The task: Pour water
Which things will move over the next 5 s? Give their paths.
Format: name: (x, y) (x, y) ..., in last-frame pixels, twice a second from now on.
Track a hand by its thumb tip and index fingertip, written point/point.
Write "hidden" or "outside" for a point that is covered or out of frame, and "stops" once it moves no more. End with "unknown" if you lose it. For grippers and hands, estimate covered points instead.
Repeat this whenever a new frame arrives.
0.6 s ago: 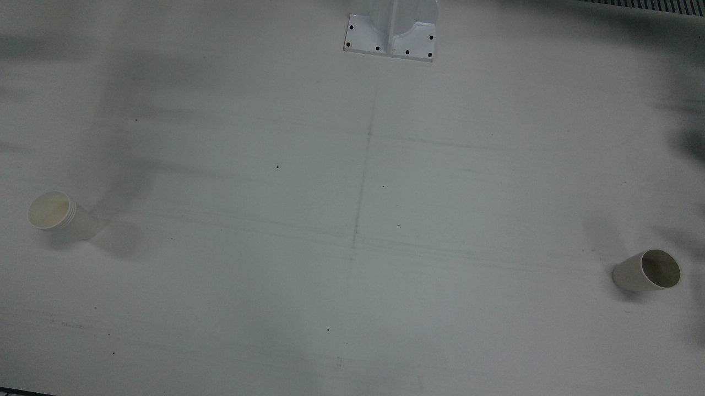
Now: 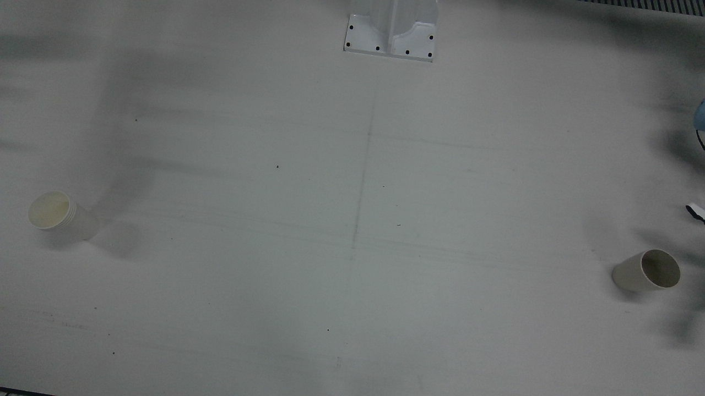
white paper cup: (64, 217) (64, 217) (64, 217) (64, 217) (64, 217) (64, 217) (64, 216) (63, 216) (62, 215) (63, 206) (65, 192)
grey-beige cup: (647, 272) (647, 272) (647, 272) (648, 272) (648, 273) (648, 273) (650, 274) (657, 276) (663, 277) (668, 275) (672, 271)
left robot hand: outside outside outside outside outside outside outside outside (86, 167)/(40, 248) (88, 169)/(48, 235) (92, 171)/(60, 215)
right robot hand: (687, 206)/(704, 308) (670, 212)/(683, 314) (652, 218)/(661, 320) (638, 224)/(644, 322) (637, 231)/(641, 308) (636, 238)/(638, 295) (638, 244)/(639, 287) (644, 250)/(643, 288) (650, 255)/(648, 289) (655, 255)/(653, 287) (660, 250)/(658, 282)

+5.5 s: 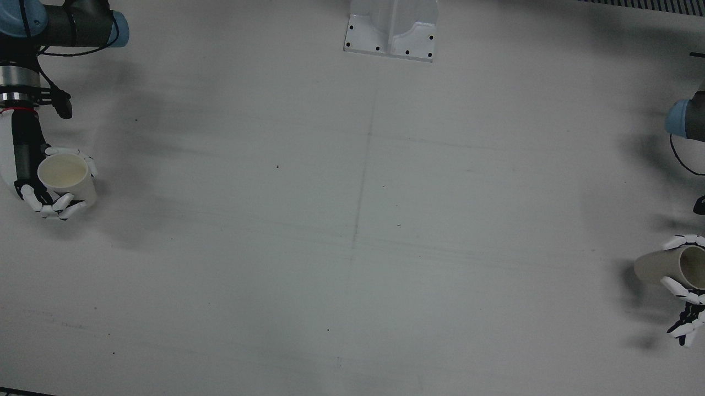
white paper cup: (67, 179) (62, 145) (58, 110) (53, 76) (36, 113) (19, 153) (2, 192) hidden hidden hidden hidden
grey-beige cup: (675, 267) (602, 239) (529, 211) (457, 182) (520, 200) (586, 220) (652, 239) (677, 244) (700, 248) (691, 246) (681, 244)
left robot hand: (96, 174)/(72, 196) (103, 152)/(69, 164) (110, 130)/(66, 133) (117, 108)/(64, 102) (84, 132)/(43, 136) (51, 157)/(22, 172) (18, 181)/(1, 207) outside outside outside outside
right robot hand: (664, 246)/(662, 278) (590, 216)/(583, 247) (516, 186)/(504, 216) (441, 156)/(425, 184) (504, 174)/(492, 205) (571, 194)/(562, 226) (637, 214)/(632, 248) outside outside outside (661, 225)/(659, 252)

